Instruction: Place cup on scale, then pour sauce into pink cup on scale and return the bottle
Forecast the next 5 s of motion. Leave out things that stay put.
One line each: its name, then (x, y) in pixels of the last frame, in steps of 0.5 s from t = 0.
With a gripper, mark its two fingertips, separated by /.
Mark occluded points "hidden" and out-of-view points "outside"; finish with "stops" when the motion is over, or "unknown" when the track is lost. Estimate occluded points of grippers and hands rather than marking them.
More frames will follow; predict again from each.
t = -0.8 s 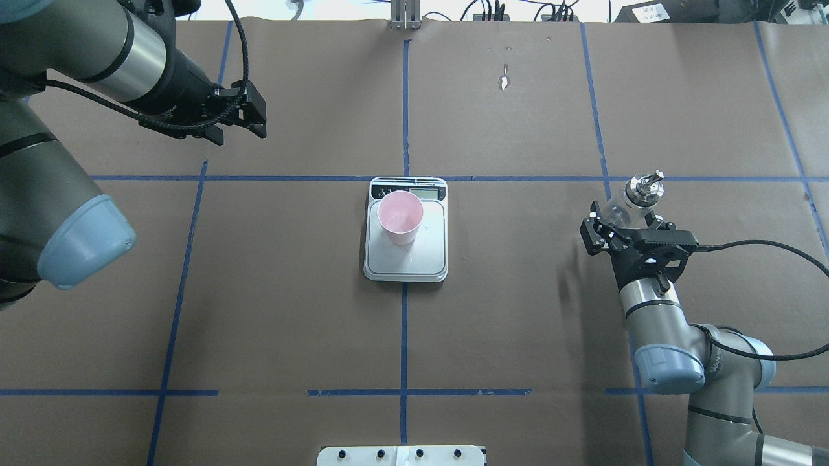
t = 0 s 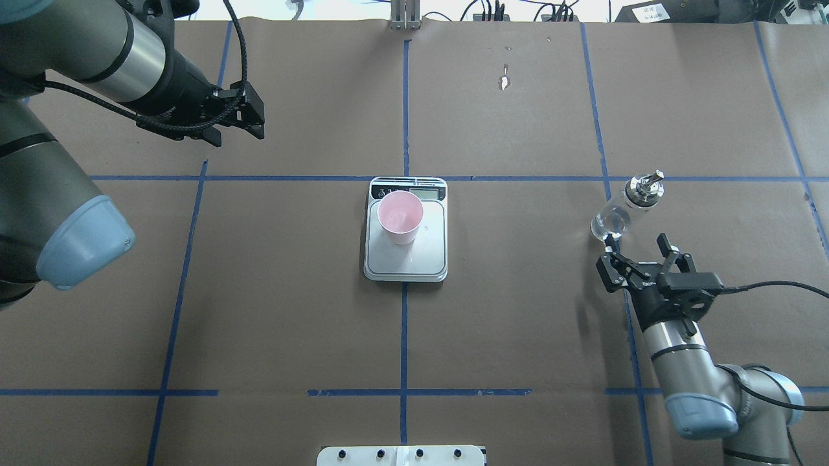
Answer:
robot's left gripper: (221, 140)/(260, 133) (221, 140)/(261, 133) (225, 145)/(265, 138) (250, 173)/(289, 167) (243, 169)/(282, 166) (169, 121)/(208, 126) (68, 92)/(108, 103) outside outside outside outside
robot's right gripper: (606, 234)/(655, 234) (638, 254)/(686, 252) (682, 261)/(729, 258) (704, 250)/(750, 247) (708, 202)/(753, 201) (703, 160)/(745, 160) (729, 132)/(773, 128) (794, 126)/outside outside outside outside

